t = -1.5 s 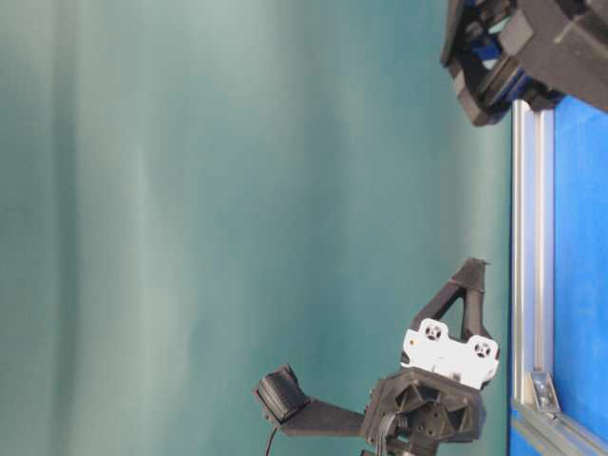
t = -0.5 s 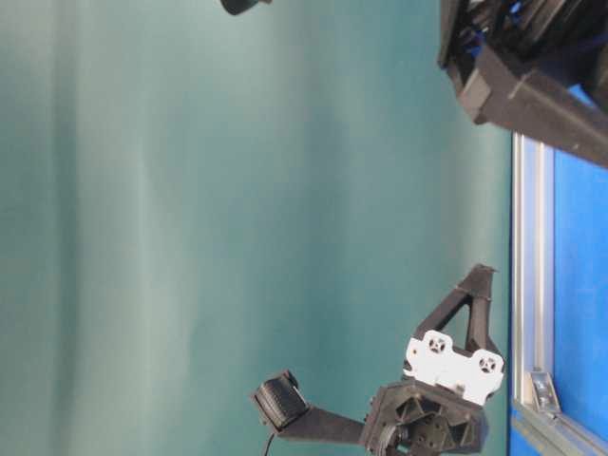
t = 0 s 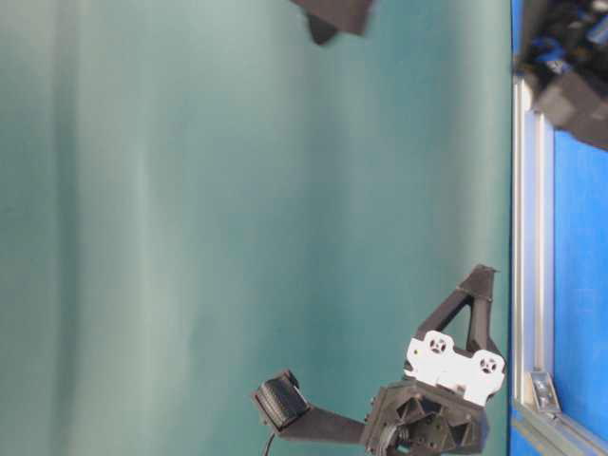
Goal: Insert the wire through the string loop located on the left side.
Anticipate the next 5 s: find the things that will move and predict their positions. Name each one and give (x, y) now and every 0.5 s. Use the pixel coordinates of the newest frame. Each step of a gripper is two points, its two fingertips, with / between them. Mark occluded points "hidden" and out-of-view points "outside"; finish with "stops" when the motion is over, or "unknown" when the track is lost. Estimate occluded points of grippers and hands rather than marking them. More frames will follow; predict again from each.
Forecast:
black wire with USB plug: hidden hidden hidden hidden hidden hidden hidden hidden hidden (582, 228) (599, 276)
left gripper: (489, 268)/(485, 266) (492, 269)/(488, 267) (495, 270)/(491, 268) (497, 271)/(493, 269) (497, 271)/(493, 269) stops
right gripper: outside outside outside outside outside outside outside outside outside (583, 186)/(572, 198) (602, 236)/(593, 246)

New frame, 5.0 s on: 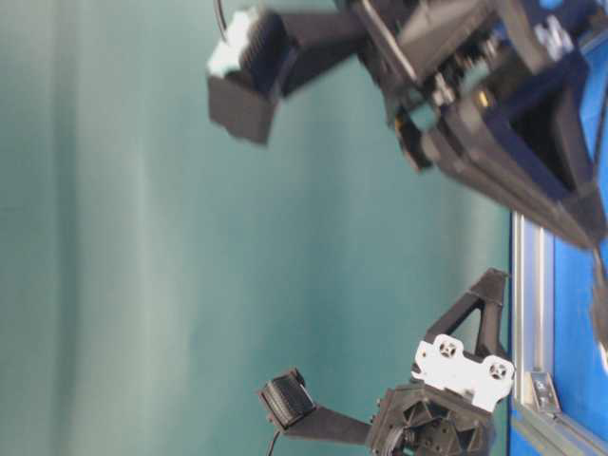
left gripper: (502, 272)/(498, 270) (502, 272)/(498, 270) (503, 273)/(499, 271) (503, 273)/(500, 271) (504, 274)/(501, 272) (505, 274)/(502, 272) (502, 273)/(498, 271) (498, 272)/(494, 270) (490, 370)/(486, 368) outside outside

